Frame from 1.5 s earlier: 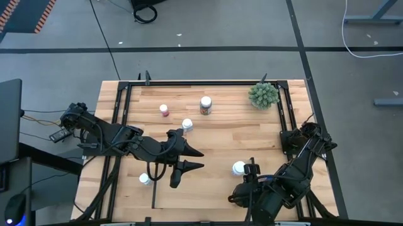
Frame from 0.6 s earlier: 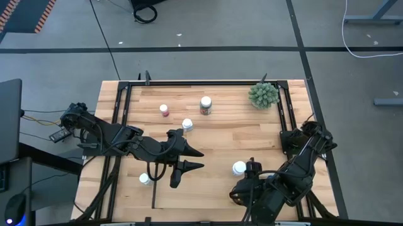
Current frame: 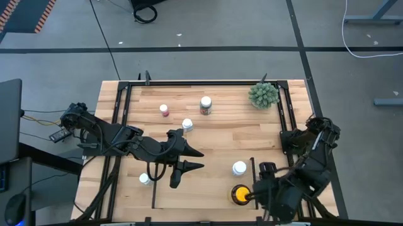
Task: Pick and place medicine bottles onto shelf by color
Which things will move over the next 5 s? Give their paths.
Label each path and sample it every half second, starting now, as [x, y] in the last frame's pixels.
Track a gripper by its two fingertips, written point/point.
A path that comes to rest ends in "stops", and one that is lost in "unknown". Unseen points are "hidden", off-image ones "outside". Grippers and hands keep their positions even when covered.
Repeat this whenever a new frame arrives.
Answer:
blue-capped bottle: hidden hidden hidden [268, 183] [268, 183] [268, 183] [268, 183] [268, 183] [268, 183] [273, 187] [279, 183]
robot's left gripper: [204, 156]/[204, 165] [204, 155]/[204, 165] [204, 156]/[204, 165] [204, 155]/[204, 165] [203, 155]/[204, 165] [203, 155]/[203, 165] [203, 152]/[204, 161] [203, 151]/[204, 159] [203, 150]/[204, 159] [203, 150]/[204, 158] [204, 146]/[206, 154]
robot's right gripper: [262, 207]/[258, 188] [279, 220]/[271, 200] [282, 212]/[272, 195] [289, 198]/[278, 185] [286, 189]/[276, 176] [281, 187]/[272, 175] [276, 187]/[268, 176] [274, 187]/[265, 176] [273, 189]/[265, 179] [278, 189]/[272, 181] [287, 190]/[281, 181]

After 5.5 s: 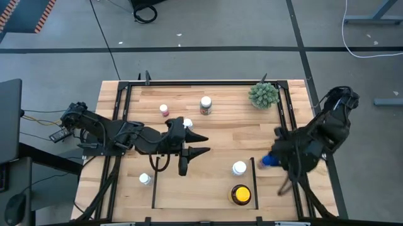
blue-capped bottle: [268, 161] [254, 141] [247, 137] [241, 132] [237, 131] [237, 132] [236, 134] [236, 138] [232, 142] [222, 142] [217, 147]
robot's left gripper: [209, 139]/[210, 148] [214, 122]/[217, 138] [228, 124]/[231, 140] [231, 122]/[234, 138] [234, 123]/[237, 139] [235, 125]/[237, 138] [234, 132]/[236, 140] [234, 133]/[236, 141] [233, 137]/[234, 144] [225, 135]/[228, 142] [209, 145]/[214, 151]
robot's right gripper: [272, 166]/[269, 155] [257, 147]/[256, 136] [246, 138]/[247, 128] [240, 136]/[240, 126] [239, 137]/[239, 127] [236, 138]/[237, 128] [236, 139]/[237, 128] [238, 142]/[238, 131] [245, 146]/[243, 135] [254, 131]/[254, 120] [255, 128]/[255, 117]

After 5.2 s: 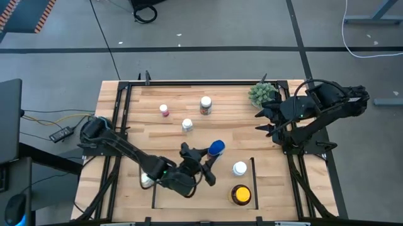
blue-capped bottle: [215, 150] [219, 161] [219, 163] [219, 165] [219, 167] stops
robot's left gripper: [213, 148]/[219, 153] [216, 158]/[222, 164] [216, 161]/[221, 166] [217, 164]/[222, 170] [215, 167]/[221, 174] [210, 165]/[218, 176] [210, 166]/[217, 175] [208, 169]/[214, 182] [197, 133]/[203, 144] [196, 103]/[200, 112] [193, 94]/[195, 101]
robot's right gripper: [255, 128]/[255, 117] [256, 130]/[255, 119] [256, 131]/[255, 120] [256, 131]/[255, 120] [256, 131]/[256, 120] [256, 131]/[256, 121] [256, 131]/[256, 121] [256, 131]/[256, 121] [255, 131]/[255, 121] [250, 116]/[254, 109] [250, 107]/[257, 104]

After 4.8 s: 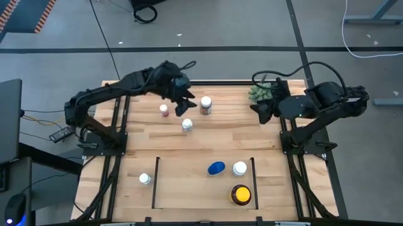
gray bottle with white cap: [206, 105] [206, 105] [206, 105] [206, 105] [206, 105] [206, 105] [206, 105] [206, 106] [203, 108] [200, 110] [200, 118]
robot's left gripper: [195, 97]/[197, 105] [193, 94]/[195, 100] [197, 89]/[201, 96] [202, 96]/[206, 104] [204, 94]/[209, 105] [205, 95]/[211, 106] [205, 96]/[210, 106] [203, 99]/[208, 108] [202, 101]/[205, 109] [202, 104]/[205, 112] [200, 114]/[203, 123]
robot's right gripper: [250, 106]/[257, 102] [243, 112]/[251, 109] [242, 114]/[250, 111] [242, 117]/[250, 112] [242, 120]/[250, 115] [242, 121]/[250, 116] [242, 121]/[249, 117] [242, 123]/[250, 119] [243, 127]/[250, 123] stops

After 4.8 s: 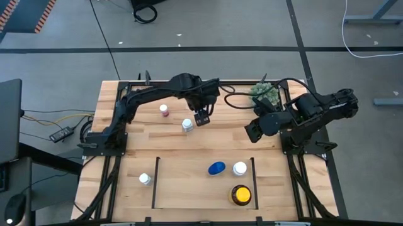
gray bottle with white cap: [201, 110] [197, 130] [191, 155] [195, 181] [204, 188] [206, 189] [203, 187] [201, 186] stops
robot's left gripper: [200, 108]/[203, 117] [196, 126]/[199, 136] [187, 146]/[189, 158] [189, 172]/[189, 186] [198, 181]/[193, 195] [204, 178]/[200, 191] [199, 177]/[196, 190] [196, 177]/[193, 191] [196, 175]/[192, 192] [187, 167]/[183, 181] [187, 174]/[186, 177]
robot's right gripper: [245, 128]/[252, 122] [245, 128]/[251, 121] [246, 132]/[252, 125] [246, 134]/[252, 128] [246, 134]/[252, 128] [247, 139]/[253, 132] [249, 143]/[254, 136] stops

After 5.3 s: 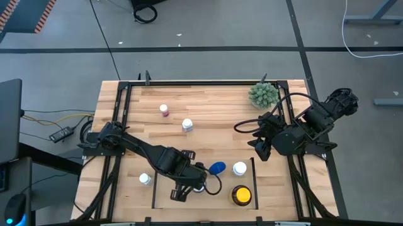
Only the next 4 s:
gray bottle with white cap: [198, 185] [207, 188] [211, 190] [216, 192] stops
robot's left gripper: [190, 179]/[190, 180] [197, 185]/[197, 186] [200, 189]/[200, 189] [206, 191]/[205, 192] [205, 193]/[205, 193] [199, 168]/[199, 168] [189, 126]/[189, 131] [180, 102]/[181, 111] [163, 89]/[166, 97]
robot's right gripper: [248, 143]/[253, 136] [248, 143]/[253, 135] [248, 143]/[253, 135] [248, 143]/[253, 135] [248, 143]/[253, 135] [248, 142]/[252, 135] [243, 137]/[247, 128] [233, 120]/[237, 113] [215, 123]/[220, 116]

